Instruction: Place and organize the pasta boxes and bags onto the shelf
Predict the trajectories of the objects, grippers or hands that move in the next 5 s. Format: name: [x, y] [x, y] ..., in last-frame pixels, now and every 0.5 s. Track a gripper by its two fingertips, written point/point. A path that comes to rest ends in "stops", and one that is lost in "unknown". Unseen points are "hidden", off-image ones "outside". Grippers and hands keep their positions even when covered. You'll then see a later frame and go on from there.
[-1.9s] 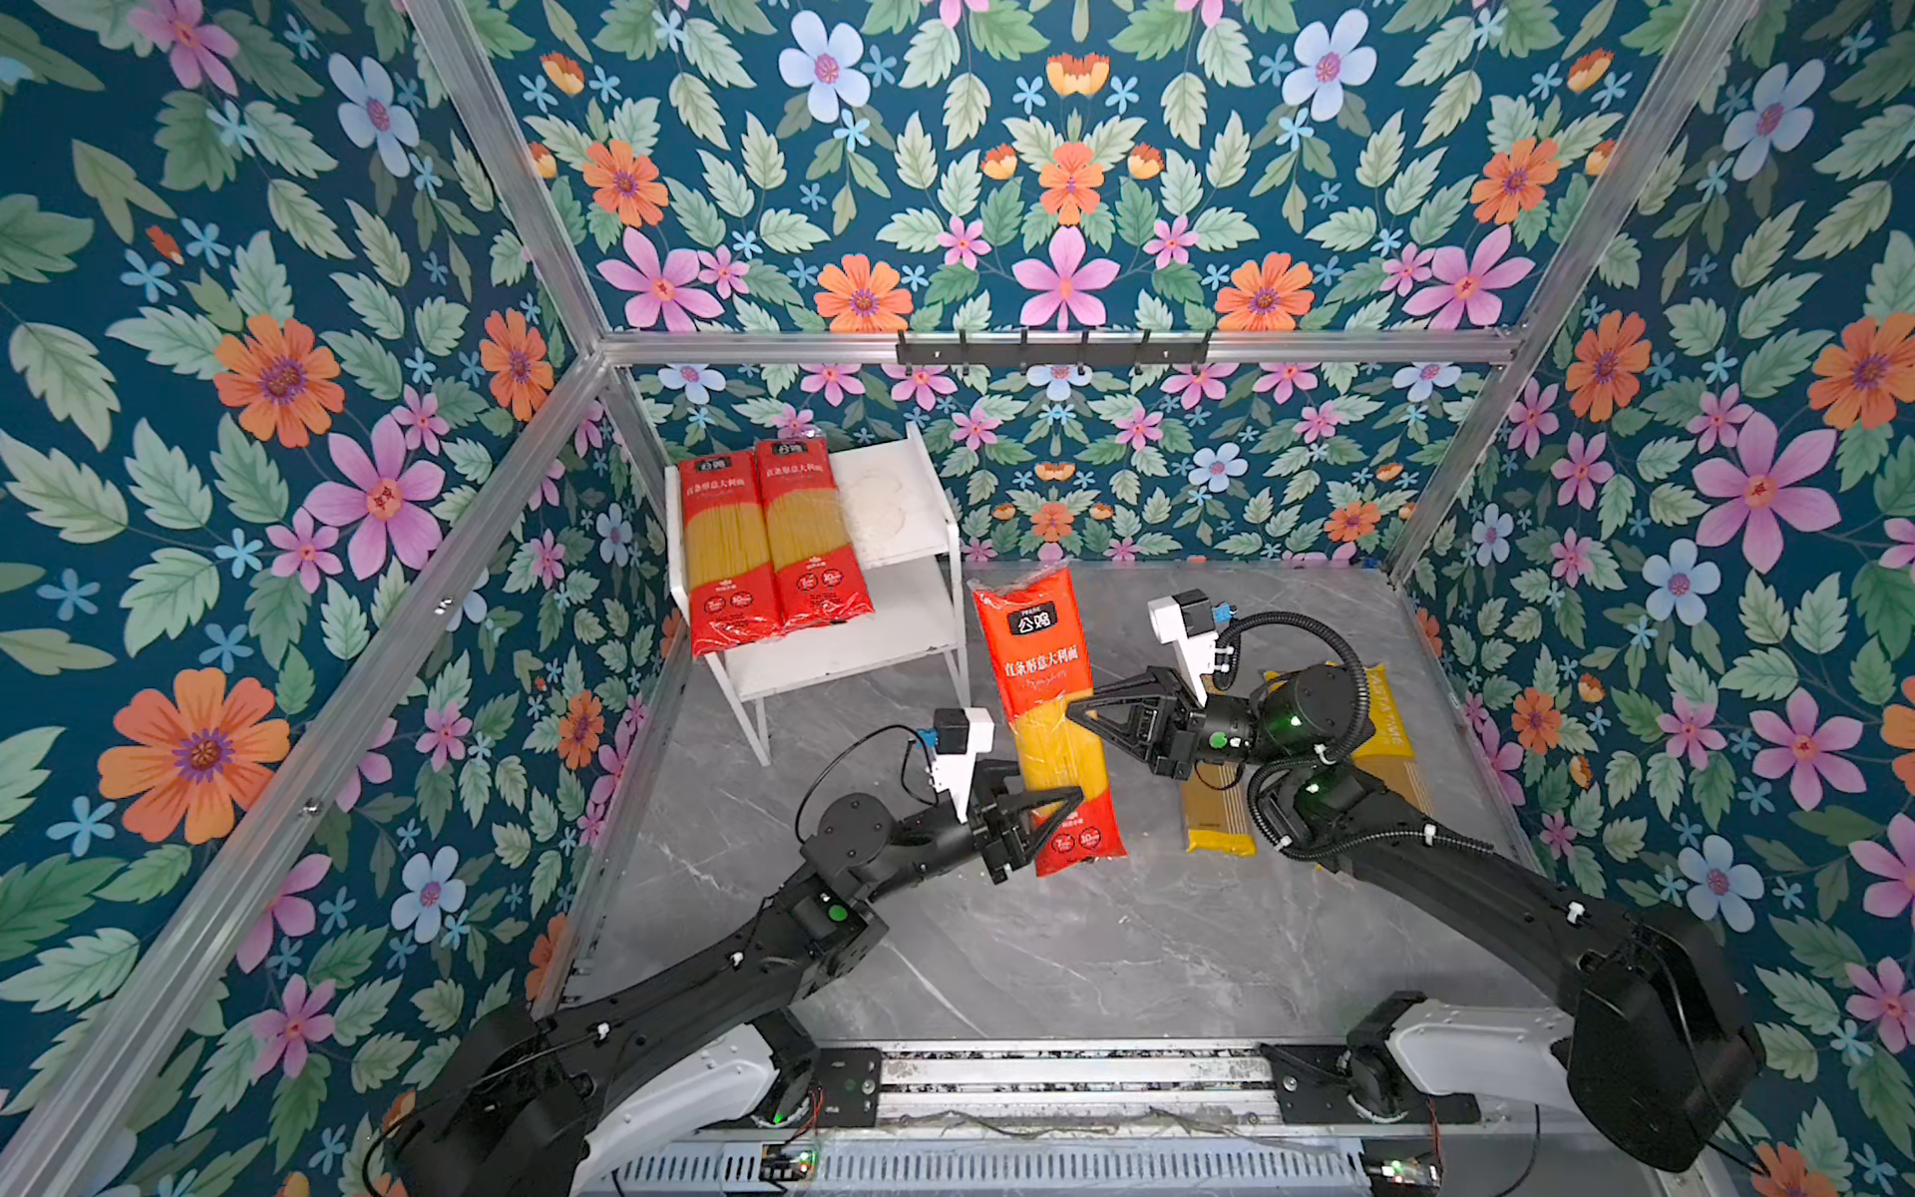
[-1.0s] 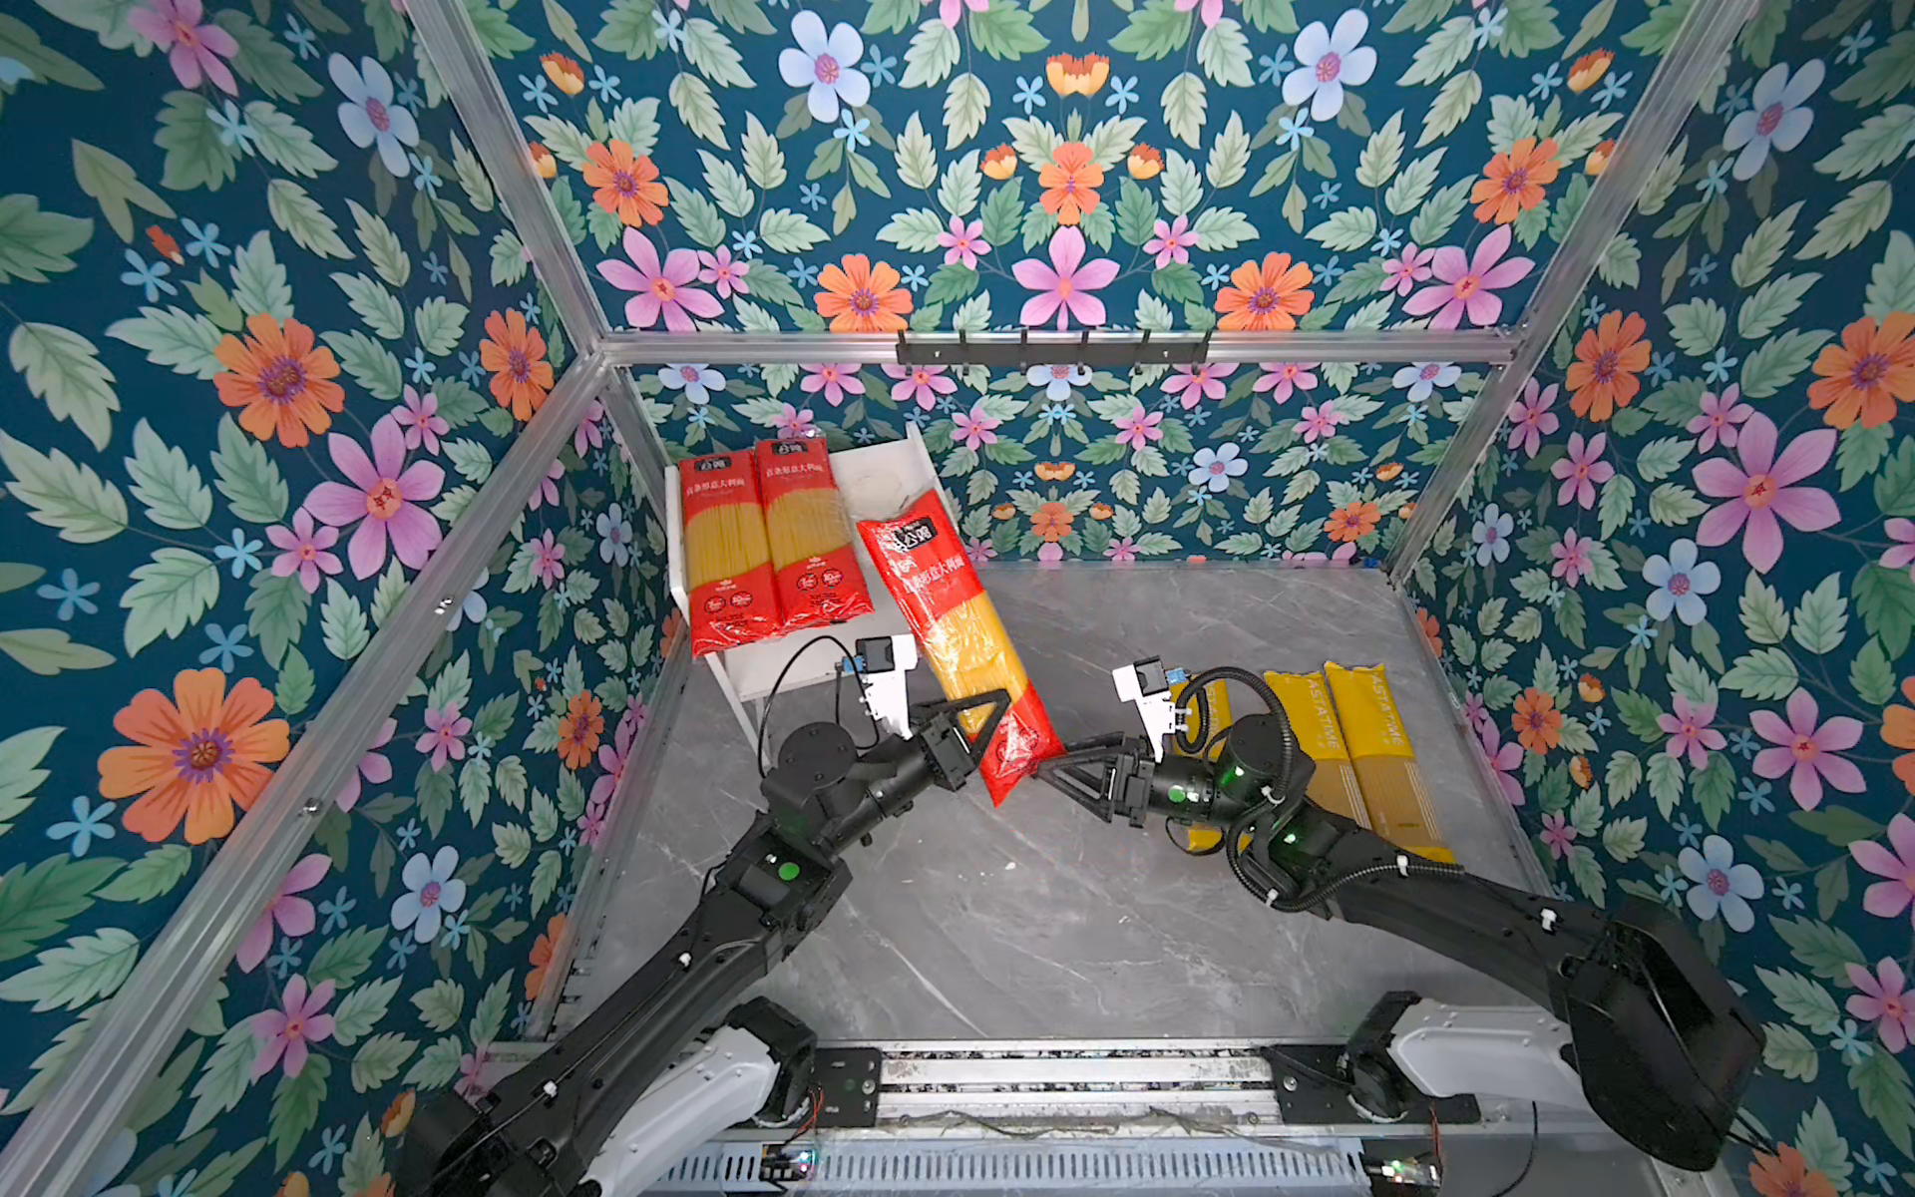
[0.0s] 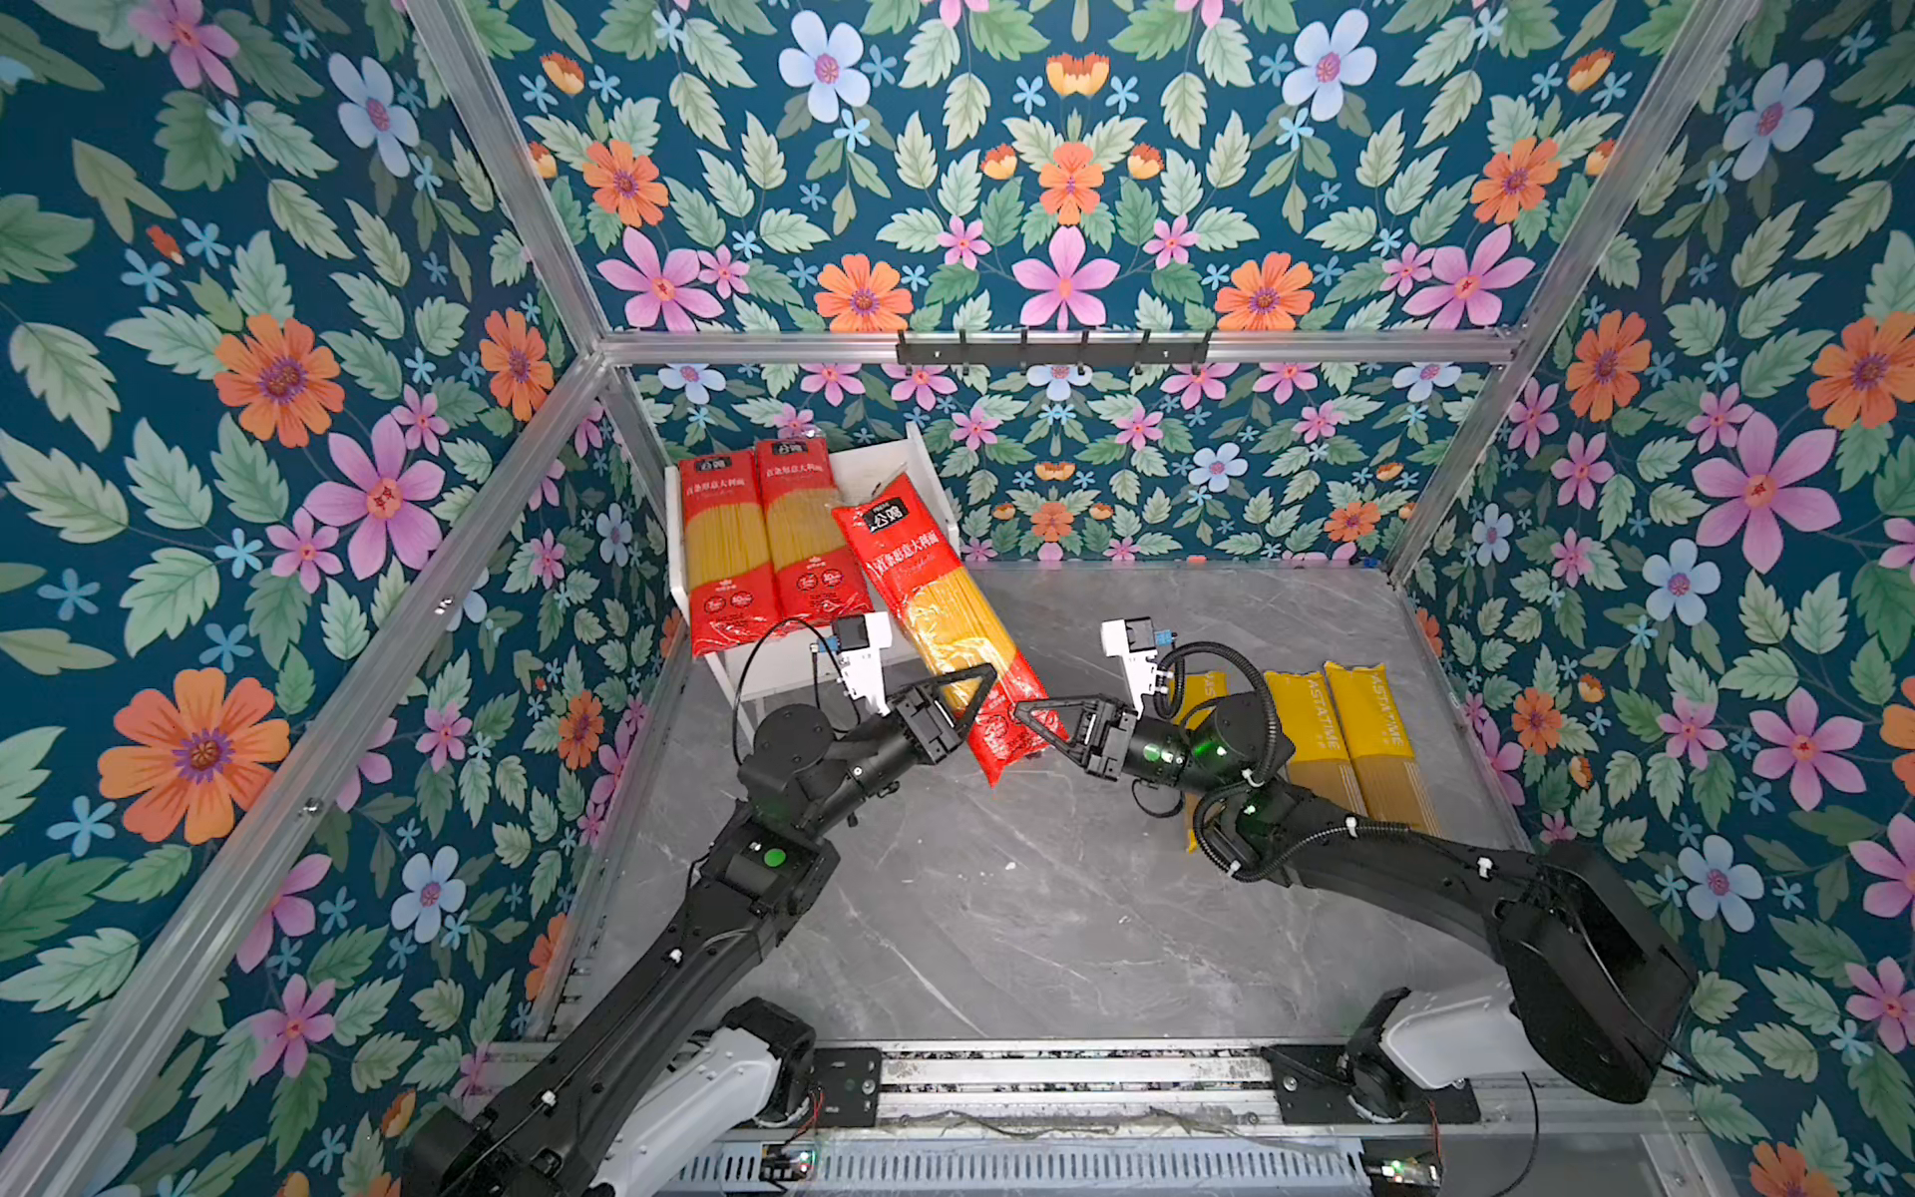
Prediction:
red spaghetti bag: [943, 628] [936, 557] [908, 514] [880, 506] stops
yellow spaghetti bag: [1209, 763] [1209, 763] [1209, 763] [1209, 763] [1209, 763] [1209, 763] [1208, 765] [1191, 786] [1179, 805] [1179, 805] [1159, 800]
robot's left gripper: [981, 672]/[993, 669] [954, 681]/[976, 676] [941, 794]/[964, 783] [946, 796]/[970, 784] [962, 792]/[988, 782] [1024, 808]/[1065, 811] [1070, 816]/[1109, 815] [1057, 820]/[1095, 817] [1100, 802]/[1140, 803] [1146, 808]/[1184, 812] [1123, 825]/[1151, 822]
robot's right gripper: [1020, 704]/[1020, 704] [987, 622]/[988, 623] [947, 558]/[948, 560] [909, 546]/[910, 550] [909, 549]/[915, 571] [1057, 653]/[1070, 672] [1183, 788]/[1216, 800] [1147, 820]/[1177, 829] [1204, 782]/[1233, 803] [1213, 761]/[1235, 785] [1186, 766]/[1190, 770]

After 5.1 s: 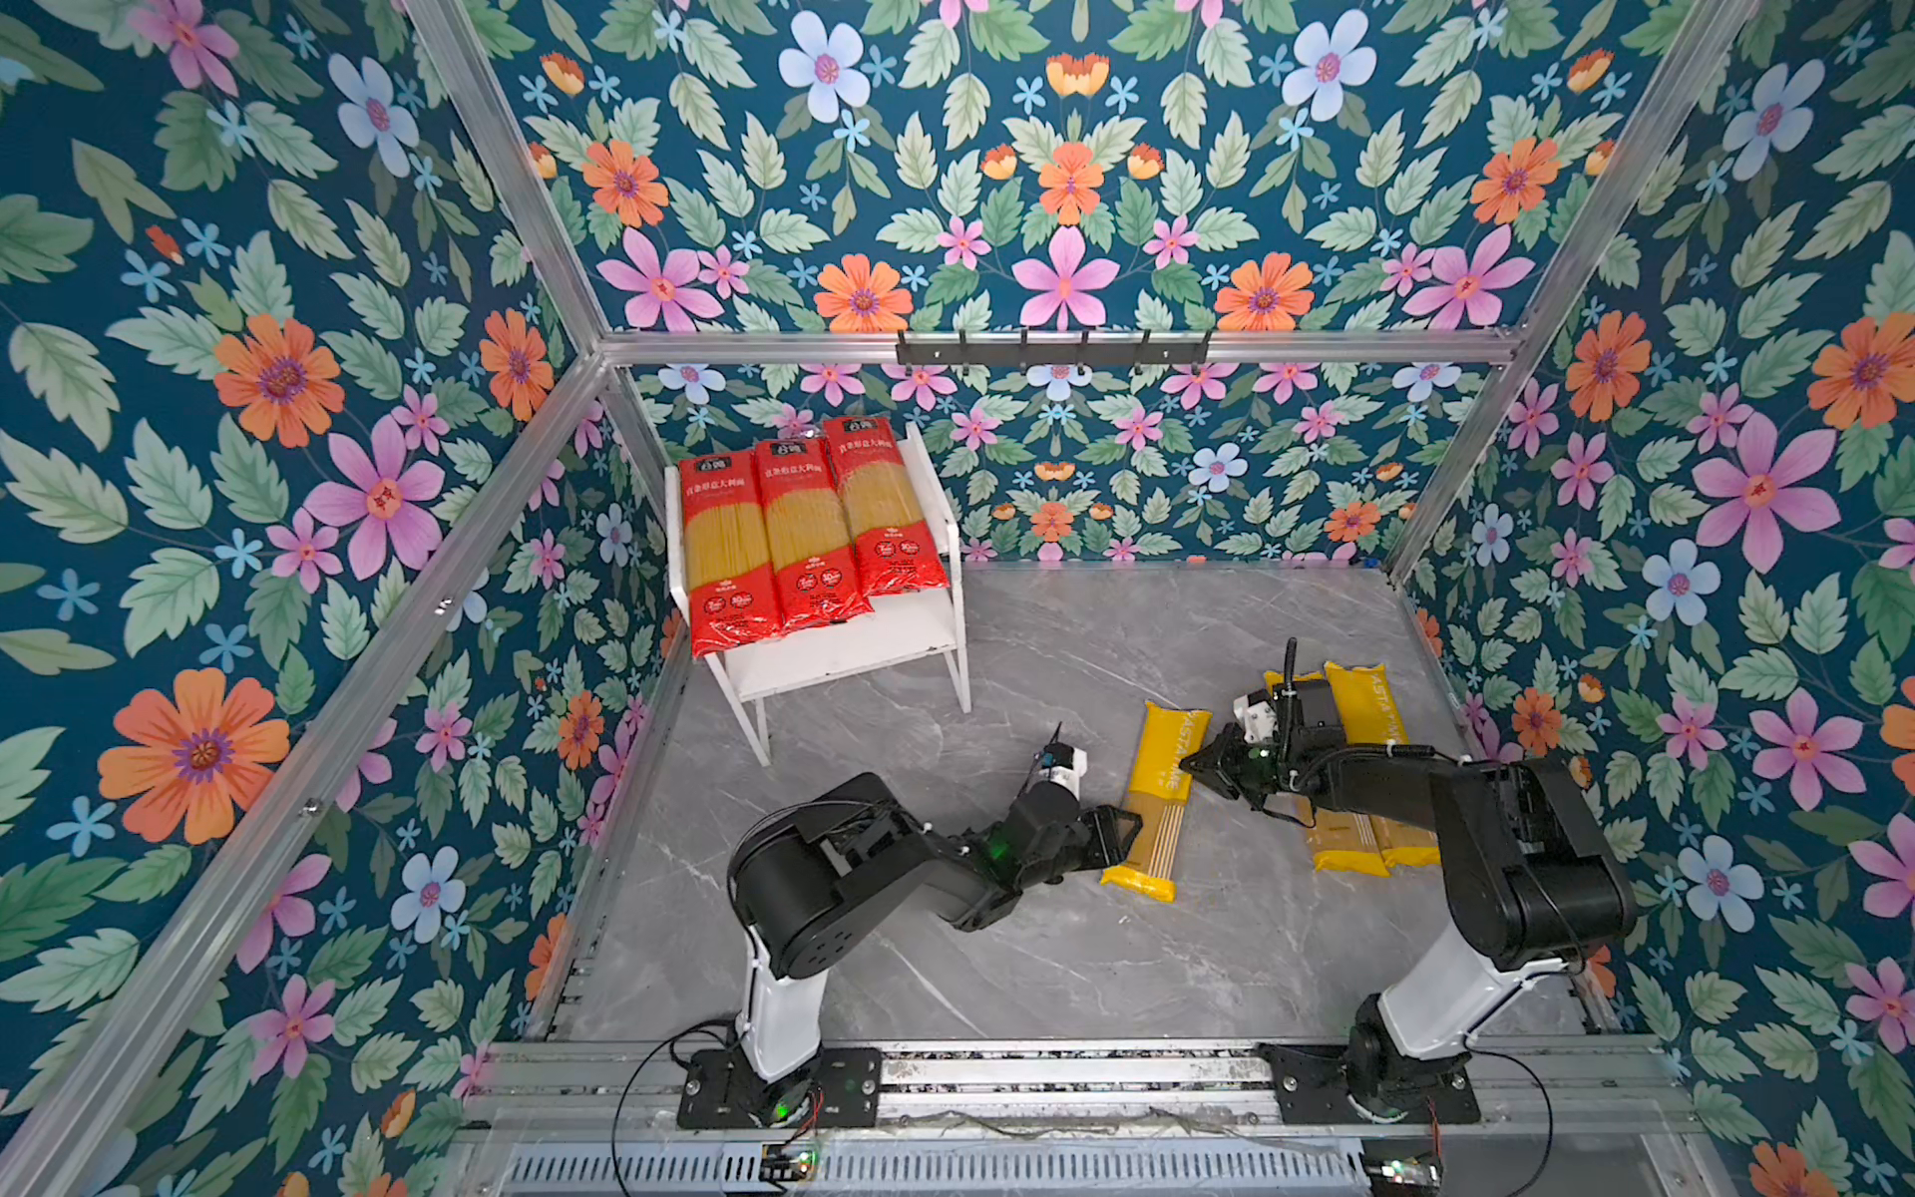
yellow spaghetti bag: [1155, 799] [1125, 760] [1074, 706] [1030, 745] [1004, 759] [937, 768] [937, 764] [927, 758] [869, 730] [814, 652] [808, 646]
robot's left gripper: [1113, 826]/[1141, 822] [1042, 815]/[1080, 821] [992, 760]/[1034, 781] [1022, 767]/[1053, 797] [1033, 790]/[1040, 796] [953, 770]/[959, 767] [958, 775]/[962, 771] [950, 774]/[956, 768] [884, 748]/[896, 729] [840, 761]/[846, 730] [835, 752]/[837, 735]
robot's right gripper: [1181, 765]/[1183, 767] [1136, 721]/[1138, 722] [1095, 676]/[1095, 676] [1052, 721]/[1052, 719] [1043, 737]/[1042, 724] [1020, 837]/[1030, 842] [993, 828]/[1002, 836] [990, 817]/[992, 819] [937, 763]/[939, 765] [863, 694]/[866, 696] [883, 696]/[898, 707]

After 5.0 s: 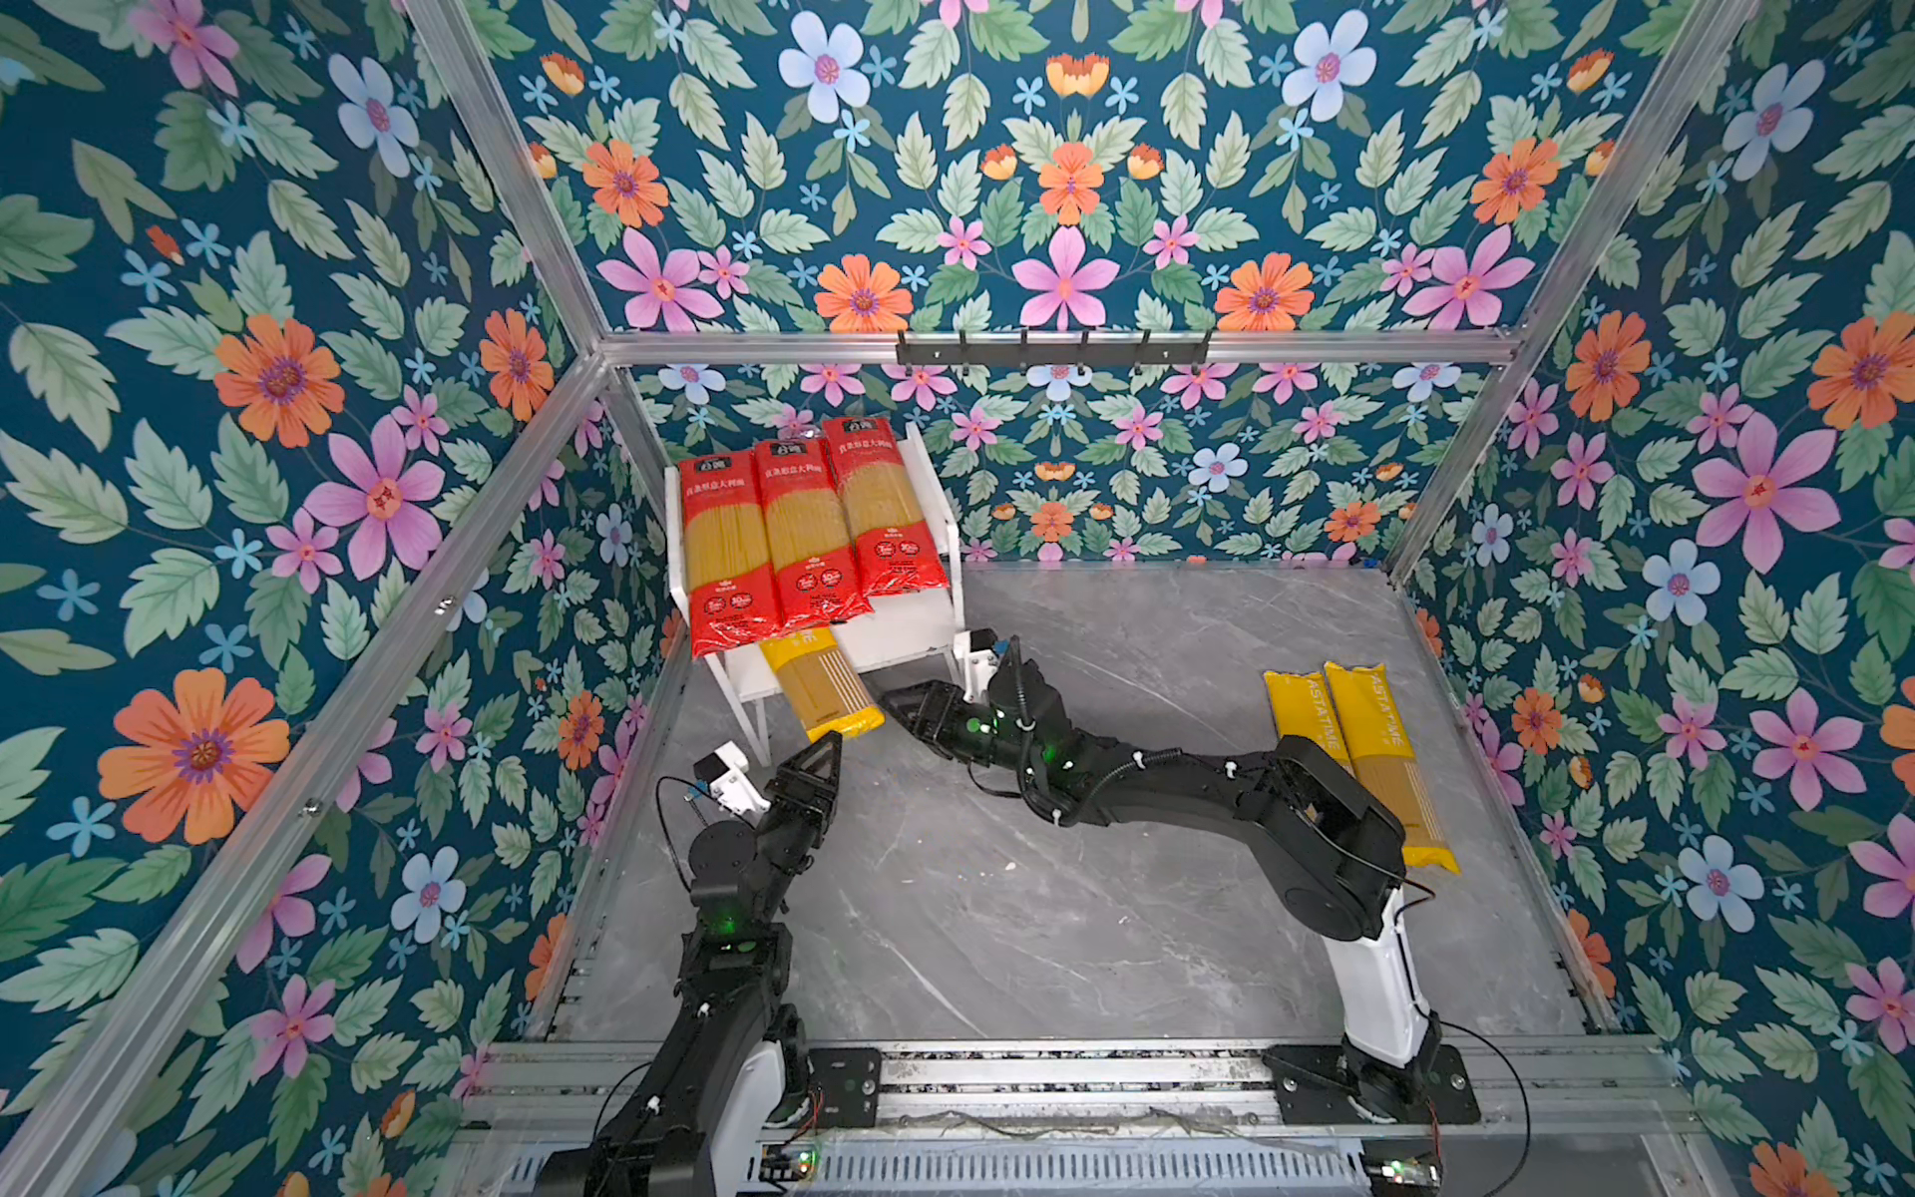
robot's left gripper: [835, 752]/[837, 735] [804, 735]/[806, 723] [814, 740]/[816, 718] [815, 721]/[815, 717] [786, 721]/[786, 720] [799, 720]/[799, 719] [776, 731]/[776, 730] [814, 729]/[826, 708] [789, 750]/[808, 703] [800, 722]/[806, 698] [790, 720]/[791, 718]
robot's right gripper: [883, 696]/[898, 707] [984, 746]/[1025, 735] [1064, 756]/[1111, 745] [1078, 779]/[1119, 773] [1073, 792]/[1110, 788] [1067, 794]/[1103, 792] [1062, 801]/[1097, 799] [1057, 806]/[1090, 805] stops

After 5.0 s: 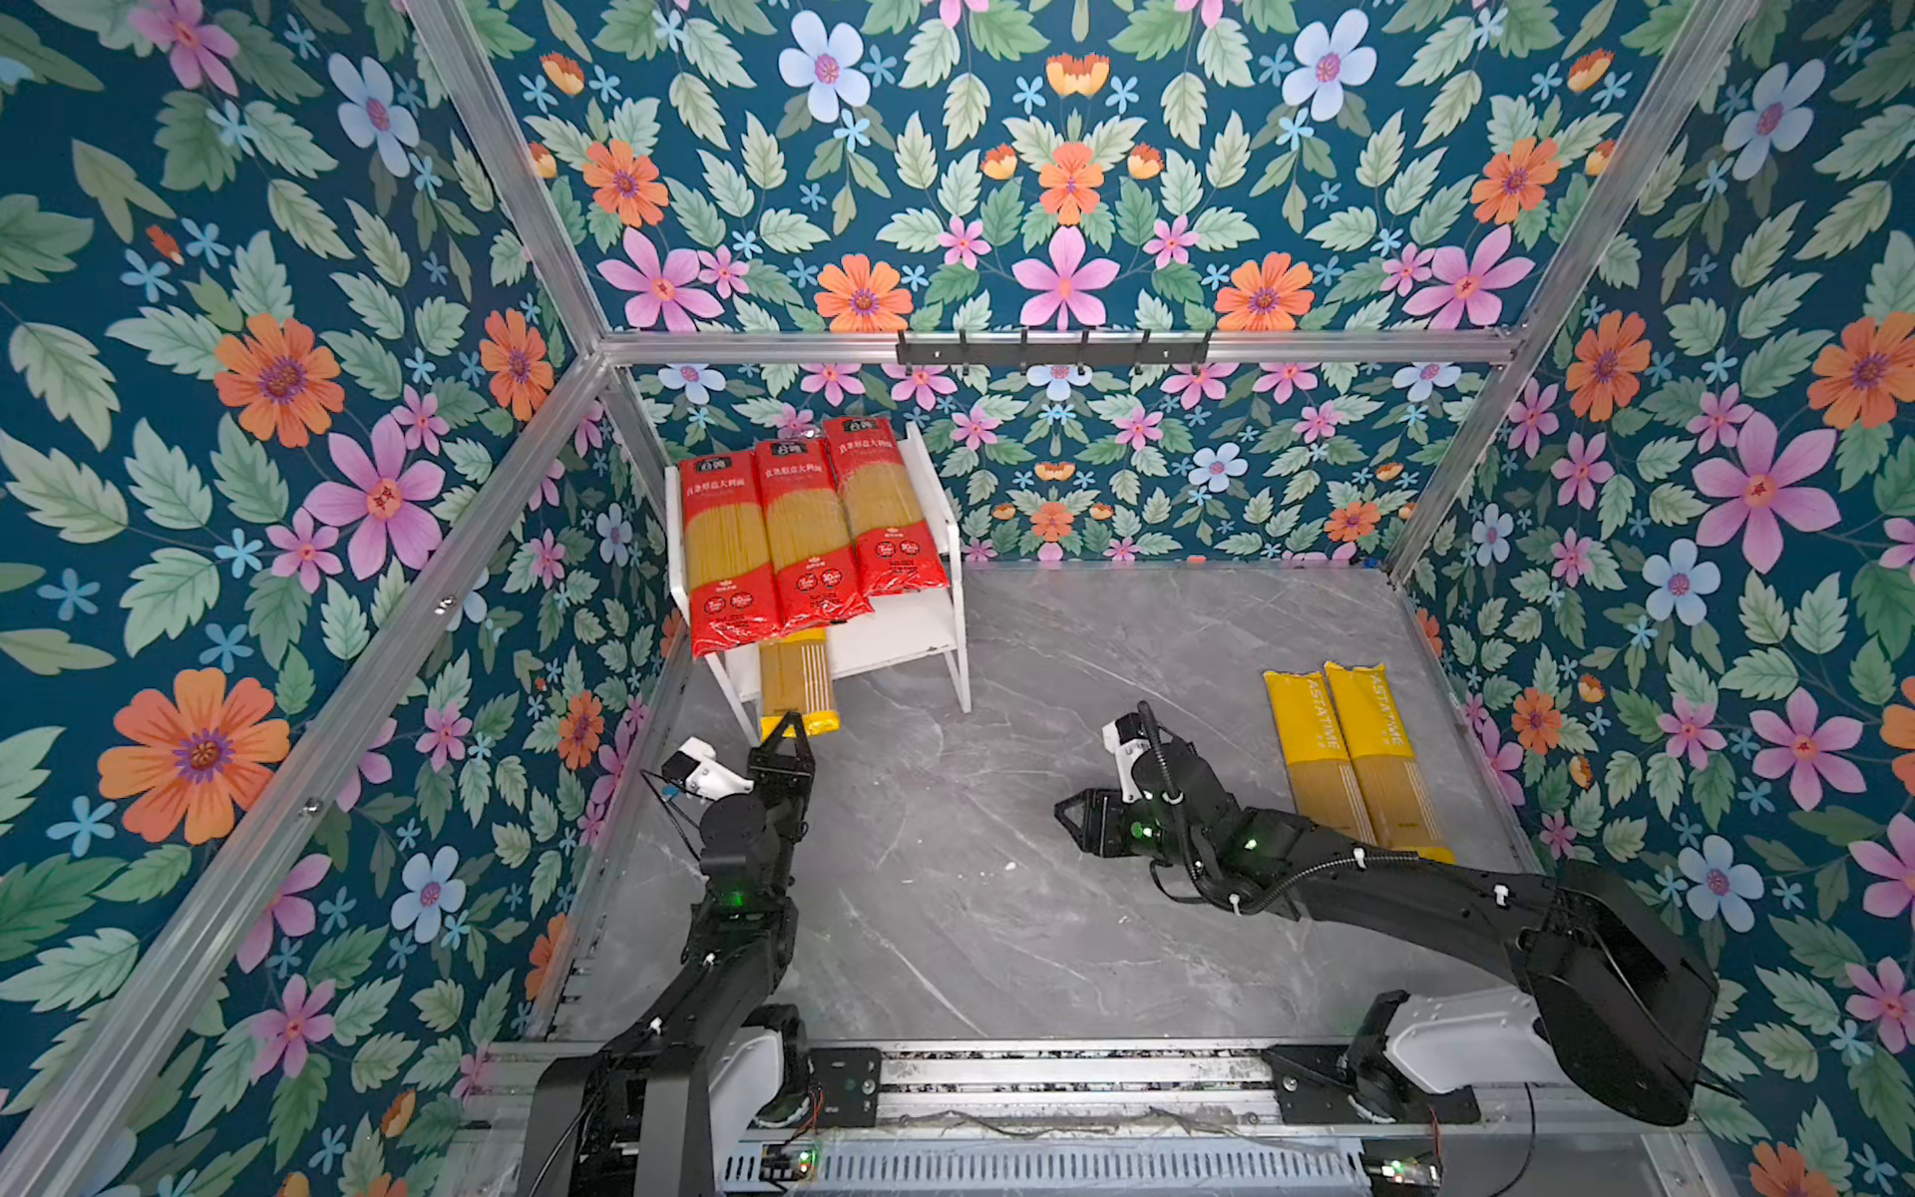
yellow spaghetti bag: [1322, 769] [1322, 769] [1322, 769] [1322, 769] [1322, 769] [1282, 799] [1258, 829] [1254, 835] [1249, 833] [1216, 822] [1137, 790]
robot's left gripper: [790, 720]/[791, 718] [765, 713]/[766, 707] [765, 717]/[769, 695] [835, 761]/[857, 734] [967, 806]/[1011, 795] [1027, 788]/[1068, 779] [1091, 782]/[1138, 781] [1132, 814]/[1180, 819] [1114, 818]/[1162, 823] [1054, 805]/[1099, 807] [1044, 773]/[1088, 794]
robot's right gripper: [1056, 811]/[1087, 811] [1051, 812]/[1081, 812] [1060, 805]/[1091, 805] [1189, 777]/[1234, 794] [1297, 782]/[1342, 815] [1209, 831]/[1250, 853] [1251, 806]/[1291, 839] [1284, 803]/[1318, 840] [1285, 802]/[1293, 812] [1237, 768]/[1238, 768] [1144, 727]/[1145, 727]

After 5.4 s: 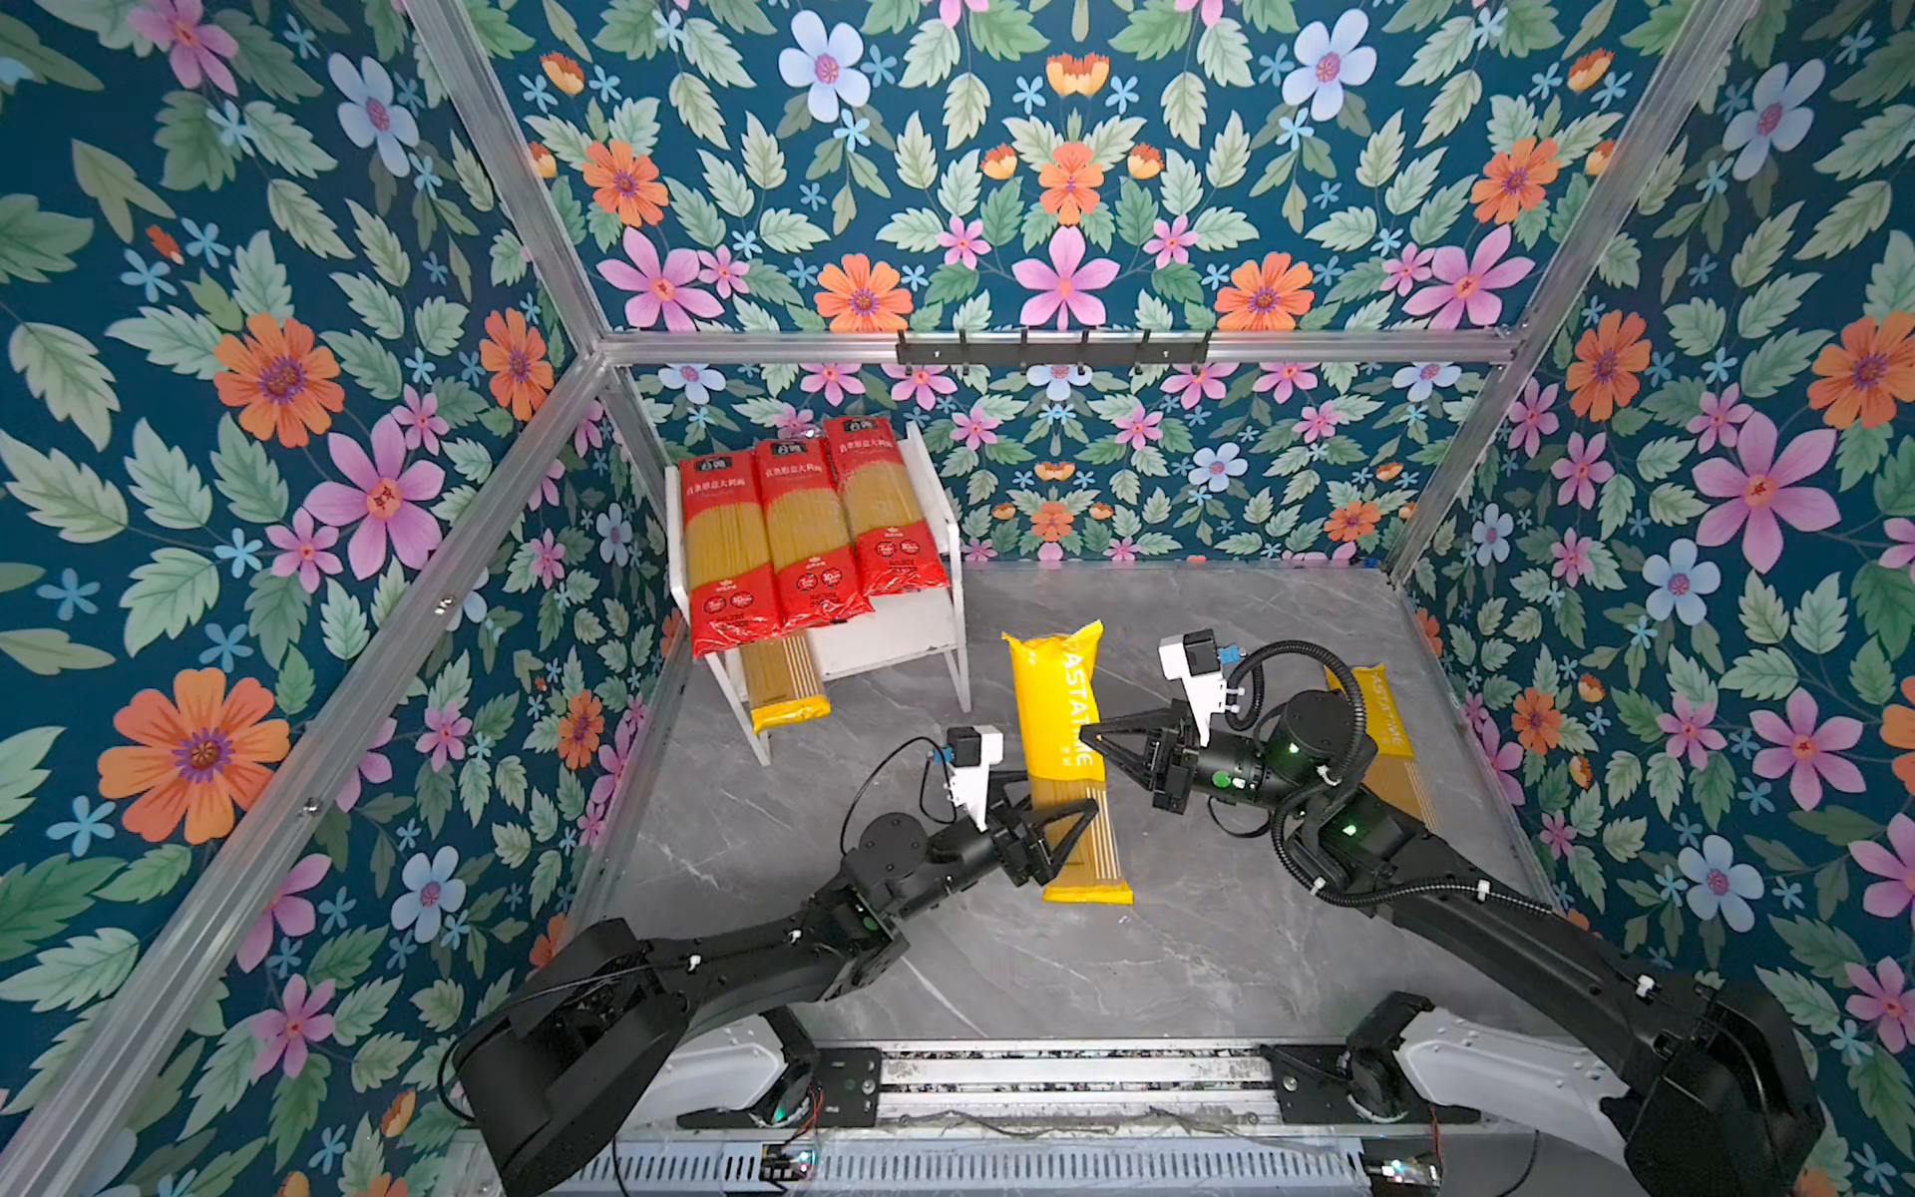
yellow spaghetti bag: [1068, 763] [1065, 763] [1013, 757] [961, 751] [955, 743] [918, 705] [880, 668] [850, 640] stops
robot's left gripper: [1058, 773]/[1093, 803] [1073, 780]/[1082, 791] [1023, 802]/[1029, 803] [978, 771]/[984, 770] [964, 761]/[970, 757] [905, 740]/[918, 726] [833, 758]/[859, 736] [806, 803]/[839, 777] [820, 815]/[849, 788] [846, 817]/[873, 792] [957, 824]/[993, 812]
robot's right gripper: [1082, 729]/[1083, 728] [1070, 726]/[1070, 723] [1081, 782]/[1100, 768] [1036, 856]/[1058, 845] [1002, 838]/[1011, 834] [960, 779]/[961, 780] [918, 699]/[920, 702] [876, 689]/[878, 692] [862, 692]/[867, 698] [919, 714]/[934, 730] [1145, 732]/[1170, 754]

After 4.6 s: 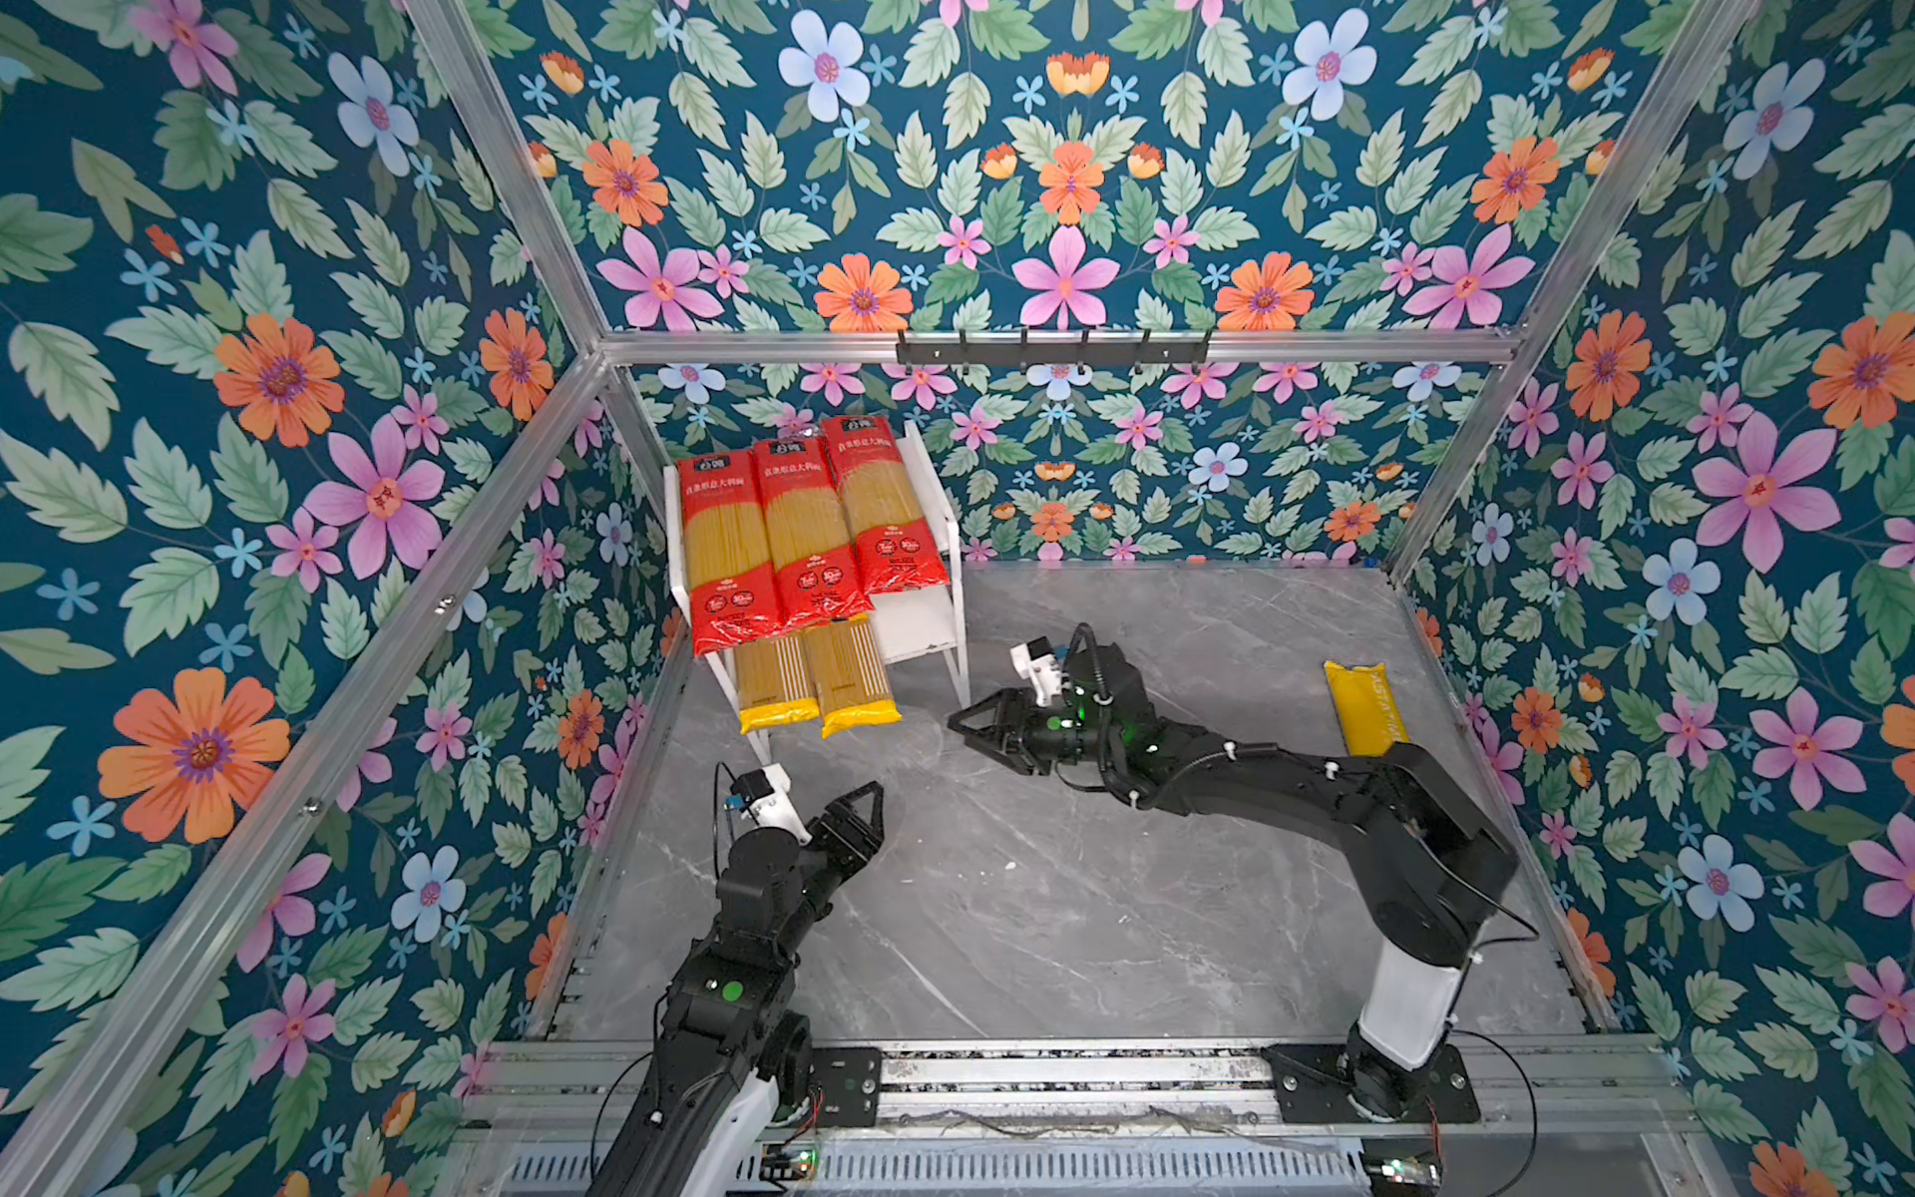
yellow spaghetti bag: [1385, 763] [1385, 763] [1385, 763] [1385, 763] [1385, 763] [1364, 750] [1322, 745] [1298, 767] [1288, 778] [1177, 818] [1158, 832]
robot's left gripper: [856, 812]/[883, 790] [994, 819]/[1033, 812] [1093, 808]/[1136, 810] [1077, 806]/[1121, 806] [1074, 805]/[1120, 805] [1090, 804]/[1135, 805] [1087, 806]/[1131, 806] [1082, 803]/[1126, 804] [1086, 803]/[1130, 803] [1048, 794]/[1095, 793] [1087, 806]/[1133, 811]
robot's right gripper: [952, 720]/[968, 736] [1184, 738]/[1212, 763] [1352, 732]/[1386, 786] [1316, 744]/[1341, 792] [1289, 719]/[1325, 762] [1380, 745]/[1409, 793] [1284, 741]/[1315, 783] [1286, 745]/[1325, 783] [1243, 774]/[1286, 805] [1116, 851]/[1164, 863] [1192, 799]/[1230, 832]

